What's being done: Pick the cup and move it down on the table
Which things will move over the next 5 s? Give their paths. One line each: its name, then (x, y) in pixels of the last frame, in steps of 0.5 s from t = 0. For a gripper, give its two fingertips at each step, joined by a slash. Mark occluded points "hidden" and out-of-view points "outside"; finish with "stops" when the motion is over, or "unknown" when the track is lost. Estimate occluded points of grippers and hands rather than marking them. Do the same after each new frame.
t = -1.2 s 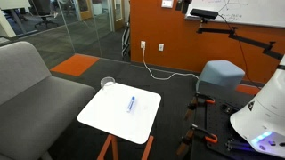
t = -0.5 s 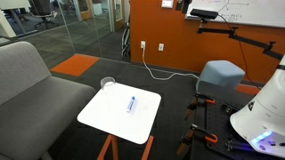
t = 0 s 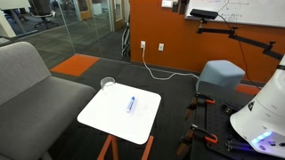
clear plastic cup: (109, 86) (109, 86) (109, 86) (109, 86) (109, 86) (108, 87) (108, 87) (112, 87) (120, 86) (135, 88) (149, 94)
gripper: (180, 14)/(174, 12) (149, 36)/(137, 41) (130, 55)/(117, 59) (127, 65)/(115, 68) (124, 75)/(112, 79) (121, 81)/(109, 83) (116, 85)/(111, 86) (115, 85)/(114, 86) (120, 85)/(119, 86) (146, 84)/(145, 84) (155, 90)/(153, 91)

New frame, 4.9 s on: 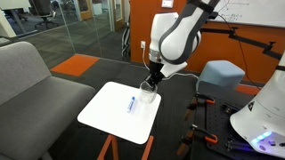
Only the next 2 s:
clear plastic cup: (148, 92) (147, 98) (142, 102) (140, 104) (140, 104)
gripper: (153, 89)/(152, 89) (155, 94)/(154, 95) (148, 97)/(147, 98) (146, 98)/(143, 100) (147, 83)/(138, 89)

